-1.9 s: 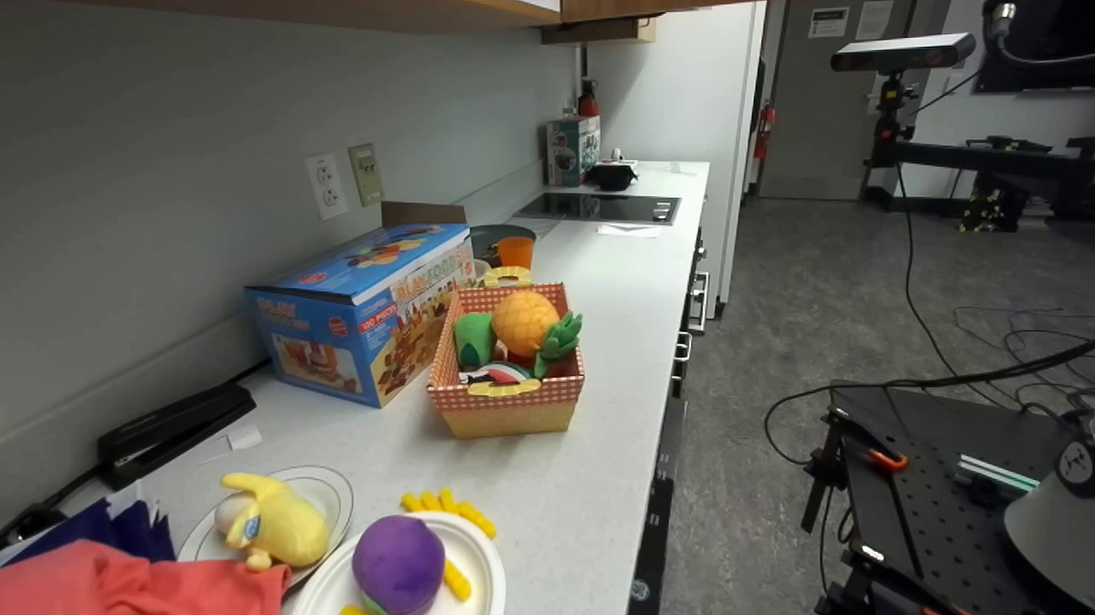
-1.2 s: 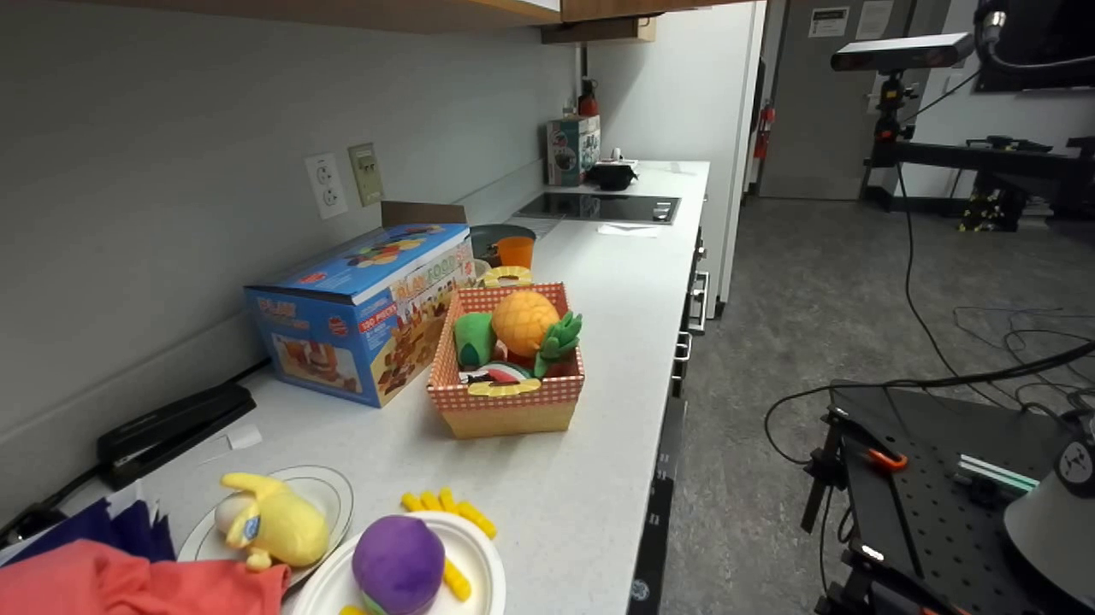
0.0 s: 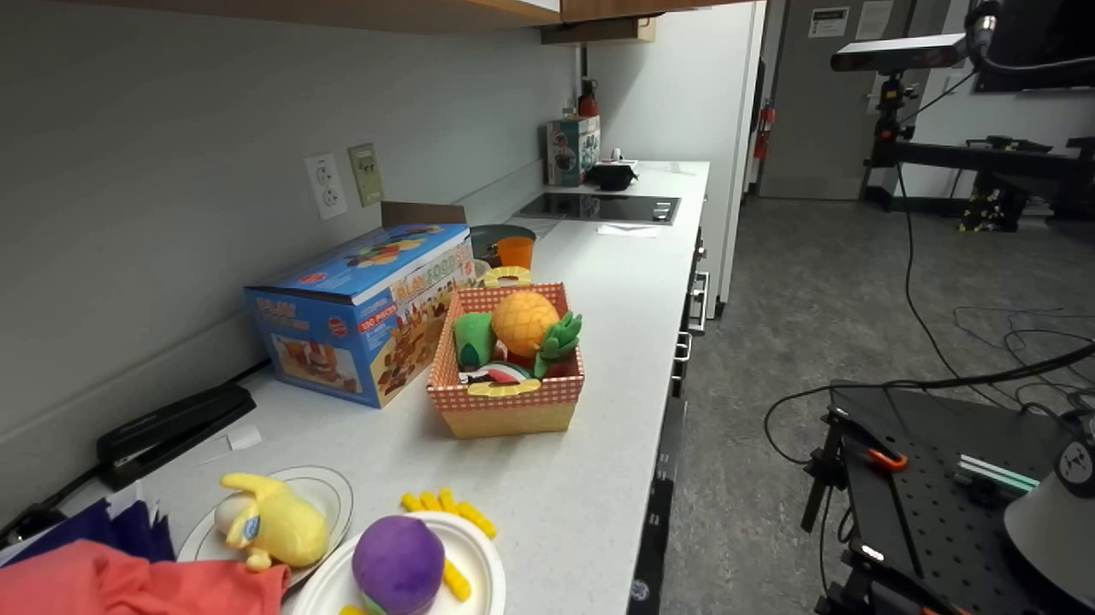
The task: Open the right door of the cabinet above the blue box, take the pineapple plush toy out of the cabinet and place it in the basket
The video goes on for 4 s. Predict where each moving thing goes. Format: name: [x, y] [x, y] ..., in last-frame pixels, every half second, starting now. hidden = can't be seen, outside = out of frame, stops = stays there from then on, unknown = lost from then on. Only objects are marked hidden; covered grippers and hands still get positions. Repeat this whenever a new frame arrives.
wooden cabinet door: [637, 7] [637, 7] [610, 7] [591, 7] [581, 7] [574, 7] [566, 7] [555, 7] [544, 7]

